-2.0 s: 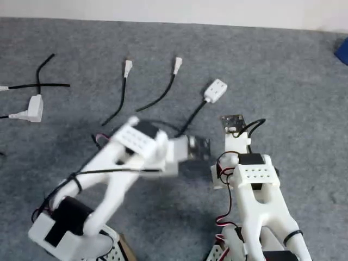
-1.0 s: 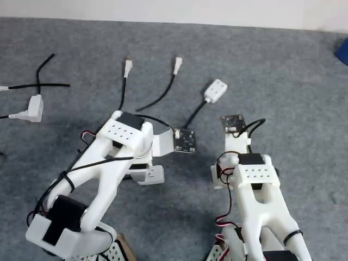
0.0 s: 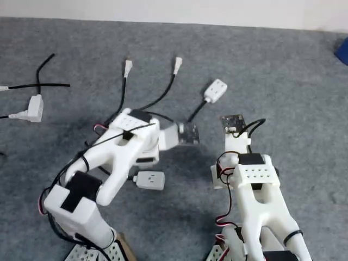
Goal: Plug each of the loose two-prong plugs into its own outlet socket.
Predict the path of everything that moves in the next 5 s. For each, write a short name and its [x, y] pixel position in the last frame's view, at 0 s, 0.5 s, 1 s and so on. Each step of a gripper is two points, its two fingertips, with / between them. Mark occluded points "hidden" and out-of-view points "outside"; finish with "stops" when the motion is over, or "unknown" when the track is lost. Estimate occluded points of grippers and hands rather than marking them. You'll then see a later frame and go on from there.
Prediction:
white outlet socket with black cord: [138, 178] [138, 178] [139, 178] [138, 182] [137, 190] [139, 191] [140, 190] [140, 189] [140, 189] [139, 183] [136, 172]
left gripper: [142, 167]/[141, 154] [140, 153]/[139, 141] [148, 174]/[145, 162] [144, 169]/[141, 157] [138, 166]/[135, 153] [136, 184]/[132, 170] [134, 198]/[131, 183] [135, 199]/[133, 183] [138, 199]/[136, 184] [137, 190]/[135, 176] [132, 175]/[130, 163]

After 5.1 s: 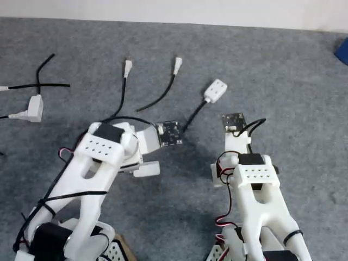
white outlet socket with black cord: [135, 170] [135, 170] [135, 171] [136, 161] [136, 152] [141, 146] [141, 145] [141, 145] [138, 136] [134, 127] [134, 126]
left gripper: [132, 172]/[129, 160] [133, 174]/[130, 162] [139, 179]/[137, 166] [138, 168]/[135, 156] [136, 157]/[133, 146] [136, 150]/[133, 139] [145, 151]/[141, 139] [146, 152]/[142, 139] [140, 142]/[136, 129] [134, 131]/[130, 120] [131, 126]/[127, 115]

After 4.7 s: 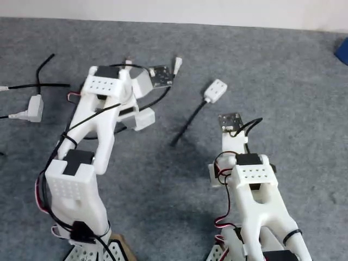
white outlet socket with black cord: [133, 123] [134, 128] [135, 129] [136, 126] [136, 126] [136, 123] [136, 121] [145, 126] [177, 159] [162, 173] [158, 177]
left gripper: [132, 127]/[127, 116] [131, 125]/[126, 114] [134, 122]/[129, 111] [142, 118]/[137, 106] [145, 116]/[140, 105] [144, 119]/[139, 108] [143, 123]/[138, 111] [150, 132]/[148, 119] [177, 166]/[177, 153] [165, 178]/[163, 166] [160, 181]/[159, 167]
right gripper: [228, 171]/[275, 170] [228, 171]/[275, 170] [228, 171]/[275, 169] [228, 171]/[275, 169] [228, 171]/[275, 168] [228, 171]/[274, 168] [228, 171]/[274, 168] [228, 171]/[274, 168] [228, 171]/[274, 168] [232, 171]/[278, 170] [264, 176]/[310, 186]

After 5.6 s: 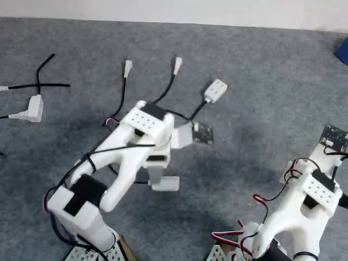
white outlet socket with black cord: [153, 182] [152, 185] [151, 187] [151, 187] [151, 187] hidden hidden hidden [172, 164] [174, 155] [175, 150]
left gripper: [154, 184]/[154, 169] [155, 169]/[151, 162] [152, 163]/[146, 159] [142, 172]/[138, 161] [132, 181]/[130, 163] [145, 190]/[144, 172] [158, 199]/[158, 182] [160, 181]/[159, 168] [154, 164]/[152, 153] [137, 148]/[131, 136] [116, 134]/[106, 123]
right gripper: [303, 182]/[347, 205] [301, 184]/[347, 207] [295, 185]/[342, 205] [281, 184]/[329, 199] [268, 184]/[317, 194] [267, 184]/[316, 193] [265, 184]/[314, 193] [265, 184]/[314, 193] [264, 182]/[313, 190] [260, 177]/[309, 184] [250, 159]/[300, 161]

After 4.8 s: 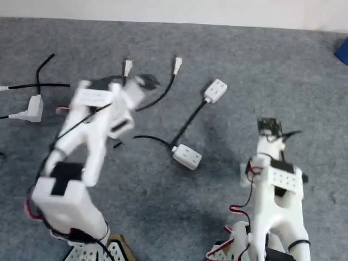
white two-prong plug with black cord: [123, 90] [123, 90] [118, 89] [114, 89] hidden hidden hidden hidden hidden hidden [90, 86]
left gripper: [126, 139]/[118, 125] [105, 120]/[93, 111] [108, 102]/[95, 94] [112, 92]/[101, 85] [111, 90]/[103, 85] [112, 85]/[105, 80] [111, 86]/[105, 82] [111, 90]/[104, 86] [112, 92]/[106, 87] [121, 88]/[115, 82] [133, 82]/[125, 76]
right gripper: [258, 174]/[307, 179] [236, 144]/[285, 142] [231, 142]/[279, 140] [231, 144]/[278, 144] [231, 145]/[278, 144] [231, 145]/[278, 144] [231, 145]/[278, 144] [231, 145]/[278, 144] [231, 145]/[278, 144] [273, 164]/[309, 173] [326, 188]/[347, 209]

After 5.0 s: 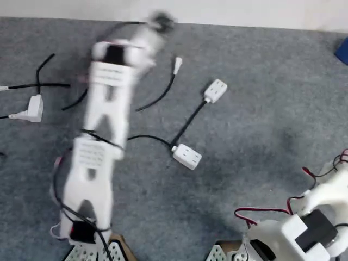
left gripper: [133, 82]/[125, 76] [97, 89]/[88, 83] [91, 87]/[81, 82] [94, 86]/[85, 80] [106, 91]/[95, 84] [104, 91]/[94, 83] [104, 89]/[97, 83] [104, 88]/[99, 83] [101, 88]/[96, 83] [98, 88]/[92, 84] [95, 89]/[89, 85]
right gripper: [326, 188]/[347, 209] [309, 177]/[346, 200] [306, 175]/[346, 198] [306, 175]/[346, 198] [306, 175]/[346, 198] [306, 175]/[346, 198] [306, 175]/[346, 198] [306, 175]/[346, 198] [306, 177]/[346, 200] [307, 178]/[347, 203] [308, 180]/[347, 204]

